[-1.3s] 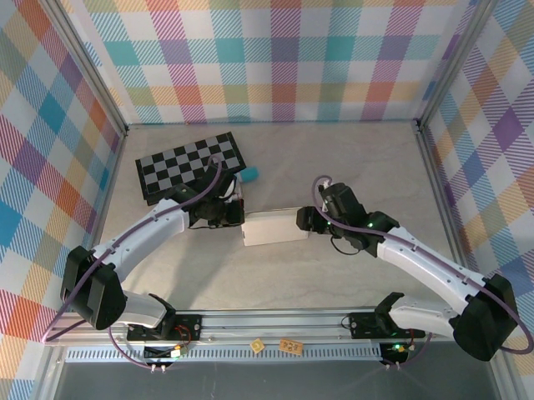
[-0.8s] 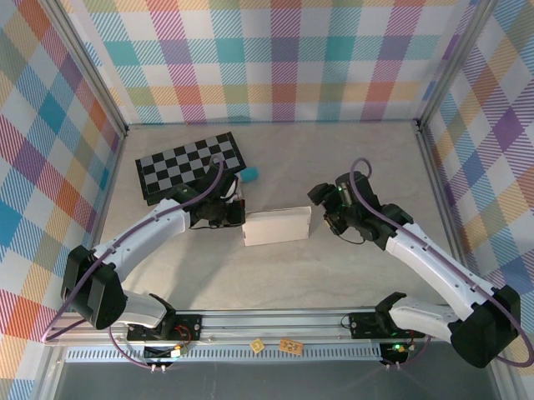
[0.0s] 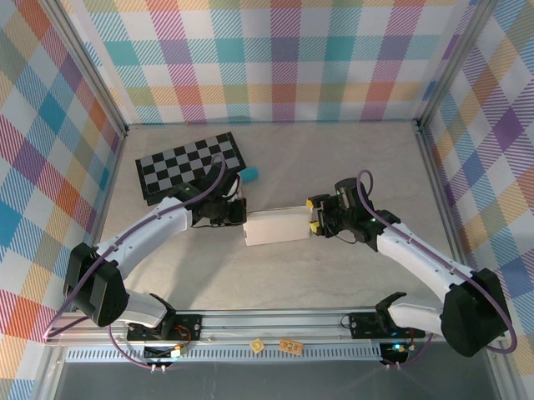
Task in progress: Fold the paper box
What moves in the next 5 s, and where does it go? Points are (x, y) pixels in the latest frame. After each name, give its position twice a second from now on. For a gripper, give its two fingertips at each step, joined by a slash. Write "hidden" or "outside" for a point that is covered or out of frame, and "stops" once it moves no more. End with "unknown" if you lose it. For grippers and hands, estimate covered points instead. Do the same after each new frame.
robot's left gripper: (243, 219)/(243, 219) (243, 219)/(243, 219) (243, 220)/(243, 220) (243, 219)/(243, 219) (237, 224)/(243, 224) (231, 221)/(244, 213) (239, 229)/(246, 215) (245, 225)/(247, 212) (247, 223)/(248, 214) stops
robot's right gripper: (309, 205)/(311, 221) (308, 207)/(310, 217) (310, 209)/(313, 220) (309, 212)/(311, 217) (309, 213)/(310, 217) (310, 215)/(311, 218) (310, 215)/(311, 218) stops

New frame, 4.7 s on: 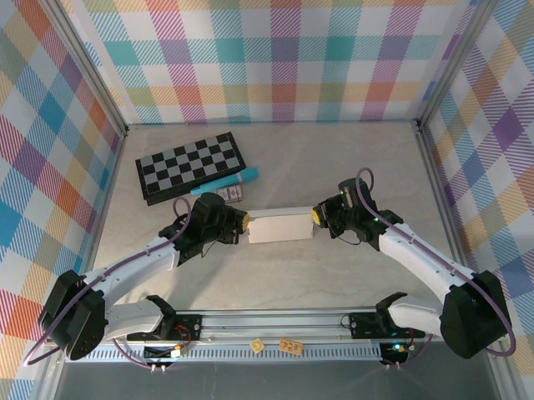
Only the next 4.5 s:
white cardboard box: (280, 225) (283, 226) (286, 227) (288, 227) (287, 225) (287, 224) (290, 229) (294, 234) stops
robot's left gripper: (248, 220)/(248, 218) (250, 221)/(250, 221) (252, 221)/(252, 221) (255, 222)/(255, 222) (255, 223)/(255, 223) (257, 225)/(257, 224) (239, 230)/(243, 213) (209, 204)/(226, 180) (156, 204)/(188, 197) (164, 206)/(192, 201)
robot's right gripper: (313, 215)/(314, 216) (316, 218)/(317, 219) (318, 220)/(322, 231) (296, 213)/(304, 236) (294, 207)/(300, 229) (292, 209)/(297, 228) (305, 234)/(310, 251) (328, 197)/(350, 219) (362, 208)/(391, 215) (358, 193)/(385, 196)

